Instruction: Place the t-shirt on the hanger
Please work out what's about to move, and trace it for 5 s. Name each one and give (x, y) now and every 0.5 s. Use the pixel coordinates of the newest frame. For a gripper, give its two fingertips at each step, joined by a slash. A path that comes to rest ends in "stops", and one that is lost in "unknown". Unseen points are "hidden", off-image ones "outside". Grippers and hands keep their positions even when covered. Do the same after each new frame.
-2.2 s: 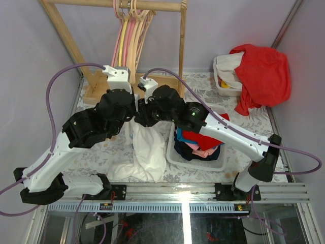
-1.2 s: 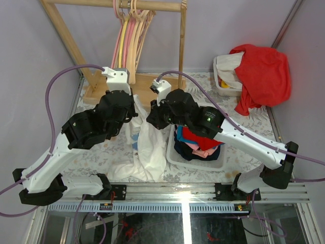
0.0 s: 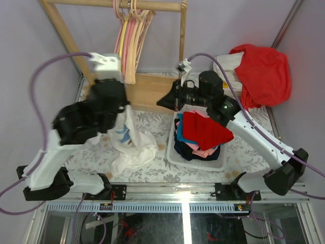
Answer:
white t-shirt: (127, 139) (135, 142) (135, 142) (135, 142) (135, 142) (135, 142) (132, 130) (117, 125) (129, 139) (136, 145) (136, 145)
robot's left gripper: (121, 84)/(121, 84) (152, 108)/(152, 108) (152, 107)/(152, 107) (151, 107)/(152, 107) (151, 106)/(151, 106) (150, 105)/(150, 105) (131, 92)/(131, 92) (80, 86)/(80, 86) (133, 120)/(133, 120) (131, 122)/(132, 122) (130, 123)/(131, 123)
robot's right gripper: (157, 102)/(157, 102) (161, 127)/(167, 123) (155, 125)/(164, 122) (152, 120)/(160, 117) (149, 120)/(157, 116) (150, 121)/(155, 120) (147, 113)/(147, 113) (120, 98)/(120, 98) (162, 124)/(167, 122) (149, 66)/(159, 62) (131, 54)/(137, 54)

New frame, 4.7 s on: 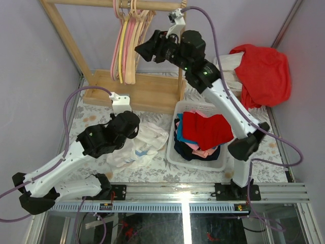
peach plastic hanger: (139, 41) (143, 39) (147, 38) (149, 41) (161, 52) (176, 82) (189, 122) (186, 147) (180, 156) (176, 156) (172, 156)
robot's left gripper: (131, 123)/(131, 123) (130, 123)/(130, 123) (130, 123)/(130, 123) (130, 123)/(130, 123) (130, 122)/(130, 122) (132, 121)/(132, 121) (131, 117)/(132, 117) (132, 114)/(132, 114) (136, 110)/(136, 110) (136, 108)/(136, 108) (143, 111)/(144, 111)
robot's right gripper: (136, 48)/(146, 47) (133, 53)/(136, 53) (142, 52)/(142, 52) (143, 54)/(143, 54) (163, 63)/(163, 63) (190, 111)/(190, 111) (201, 154)/(201, 154) (199, 174)/(199, 174) (201, 183)/(201, 183) (200, 183)/(200, 183) (188, 172)/(188, 172)

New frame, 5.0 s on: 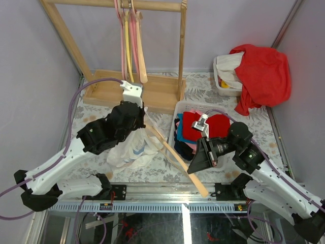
white t-shirt: (135, 141) (133, 139) (133, 135) (132, 133) (134, 137) (134, 142) (133, 143) (132, 141) (133, 141) (134, 139) (135, 135)
peach plastic hanger: (172, 156) (168, 146) (163, 134) (162, 133) (171, 148) (169, 159) (165, 159) (162, 150) (160, 143) (156, 139) (157, 137)
robot's left gripper: (144, 112)/(144, 112) (144, 108)/(144, 108) (148, 101)/(148, 101) (136, 92)/(136, 92) (137, 97)/(137, 97) (143, 105)/(143, 105) (141, 111)/(141, 111) (133, 113)/(133, 113) (148, 116)/(148, 116) (149, 114)/(150, 114) (151, 120)/(154, 122)
robot's right gripper: (187, 172)/(187, 172) (182, 161)/(182, 161) (172, 146)/(172, 146) (180, 151)/(180, 151) (194, 174)/(194, 174) (187, 178)/(187, 178) (183, 173)/(183, 173) (184, 169)/(184, 169) (173, 157)/(173, 157) (167, 155)/(167, 155) (168, 163)/(168, 163)

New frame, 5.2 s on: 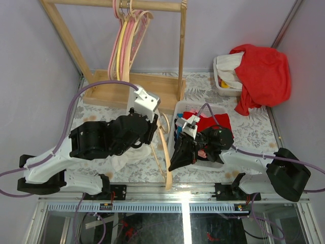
white t-shirt: (136, 134) (141, 131) (146, 128) (151, 125) (153, 124) (155, 123) (155, 122) (143, 126) (137, 132) (138, 134) (138, 135)
peach plastic hanger: (159, 137) (162, 138) (165, 138) (168, 139) (171, 137) (173, 136) (176, 134) (178, 131) (176, 140) (171, 162) (169, 172)
robot's left gripper: (152, 123)/(157, 126) (143, 122)/(151, 125) (135, 134)/(145, 138) (138, 149)/(151, 154) (139, 142)/(151, 145) (145, 141)/(155, 145) (147, 135)/(147, 135) (130, 102)/(131, 102) (123, 86)/(123, 86) (132, 95)/(132, 95) (133, 97)/(133, 97)
robot's right gripper: (168, 168)/(168, 168) (169, 175)/(169, 175) (176, 178)/(176, 178) (176, 175)/(176, 175) (179, 175)/(179, 175) (182, 177)/(182, 177) (183, 177)/(183, 177) (185, 176)/(185, 176) (181, 180)/(181, 180) (185, 192)/(185, 192) (190, 206)/(190, 206)

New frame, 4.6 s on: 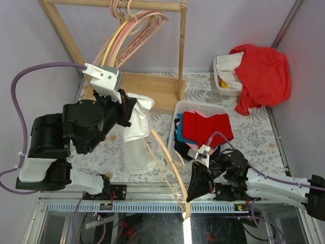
white t-shirt: (139, 134) (138, 135) (137, 129) (137, 123) (138, 126) (137, 137) (137, 146) (138, 156) (143, 155) (151, 142) (157, 141)
peach plastic hanger: (170, 168) (168, 173) (176, 163) (184, 153) (184, 154) (170, 162) (163, 177) (161, 183) (159, 163) (166, 140) (179, 137)
robot's left gripper: (135, 97)/(135, 97) (132, 98)/(132, 99) (126, 101)/(127, 101) (125, 89)/(125, 89) (145, 89)/(145, 89) (120, 100)/(120, 100) (140, 104)/(140, 104) (144, 124)/(144, 125) (148, 120)/(148, 120) (182, 103)/(183, 104) (139, 117)/(140, 118)
robot's right gripper: (185, 199)/(185, 199) (188, 206)/(188, 206) (176, 201)/(176, 201) (181, 200)/(181, 200) (183, 194)/(183, 194) (186, 192)/(186, 192) (179, 206)/(179, 206) (186, 223)/(186, 223) (169, 204)/(169, 204) (172, 163)/(172, 163) (177, 184)/(177, 184)

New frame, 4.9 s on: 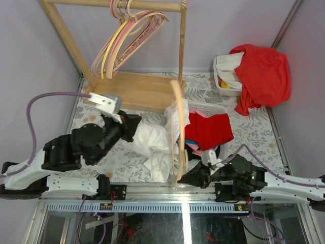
white t-shirt: (157, 140) (150, 145) (151, 145) (151, 145) (151, 145) (150, 145) (149, 143) (160, 122) (164, 118) (172, 118) (174, 122)
peach plastic hanger: (179, 133) (175, 162) (177, 161) (178, 161) (182, 158) (182, 158) (181, 160) (187, 162) (189, 165) (188, 163) (199, 162)
robot's left gripper: (142, 117)/(143, 117) (141, 127)/(143, 127) (132, 156)/(140, 157) (136, 151)/(146, 149) (145, 144)/(150, 143) (145, 148)/(151, 148) (153, 136)/(153, 136) (168, 99)/(168, 99) (176, 89)/(177, 89) (186, 97)/(186, 97) (182, 119)/(183, 119)
robot's right gripper: (177, 180)/(177, 180) (186, 200)/(186, 200) (189, 199)/(189, 199) (190, 198)/(190, 198) (194, 196)/(194, 196) (194, 197)/(194, 197) (194, 197)/(194, 197) (199, 202)/(199, 202) (203, 207)/(203, 207) (200, 200)/(200, 200) (220, 189)/(220, 189)

